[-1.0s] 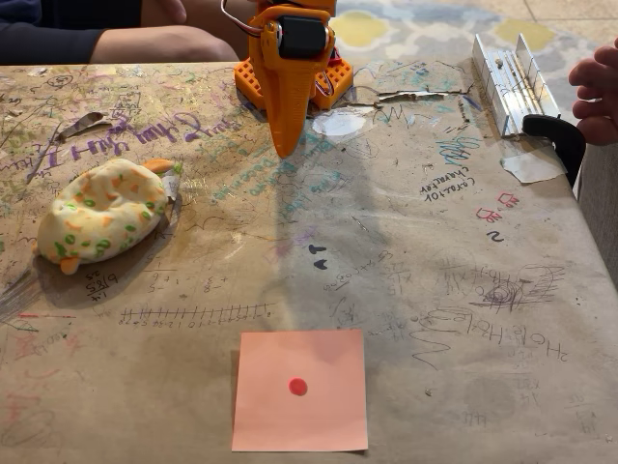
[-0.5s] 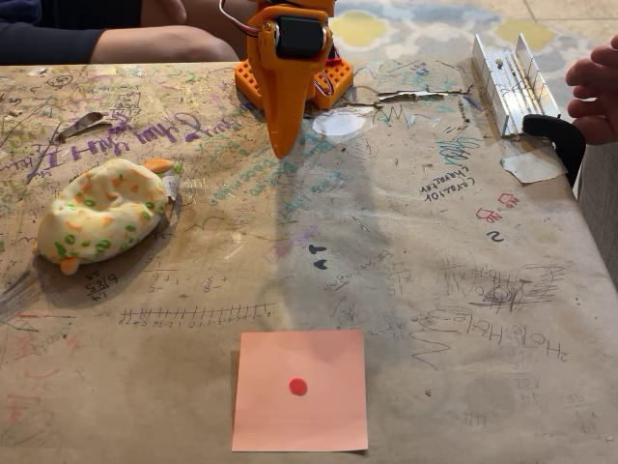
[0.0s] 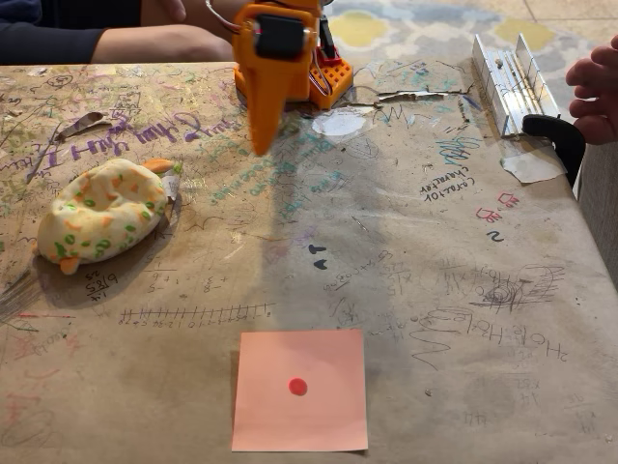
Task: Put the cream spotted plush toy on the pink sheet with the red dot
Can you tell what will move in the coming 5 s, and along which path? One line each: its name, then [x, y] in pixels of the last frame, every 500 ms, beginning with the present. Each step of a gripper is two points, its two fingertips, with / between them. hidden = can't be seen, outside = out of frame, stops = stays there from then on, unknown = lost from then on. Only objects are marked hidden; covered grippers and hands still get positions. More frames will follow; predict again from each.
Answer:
cream spotted plush toy: [103, 213] [103, 213] [103, 213] [103, 215] [93, 218] hidden hidden hidden [232, 253] [228, 276] [221, 314]
gripper: [263, 153]/[264, 153] [156, 165]/[145, 200] [122, 173]/[113, 220] [132, 177]/[131, 225] [101, 197]/[97, 230] [123, 173]/[123, 175] [280, 8]/[281, 7] outside outside [257, 75]/[278, 60] [280, 120]/[286, 118]

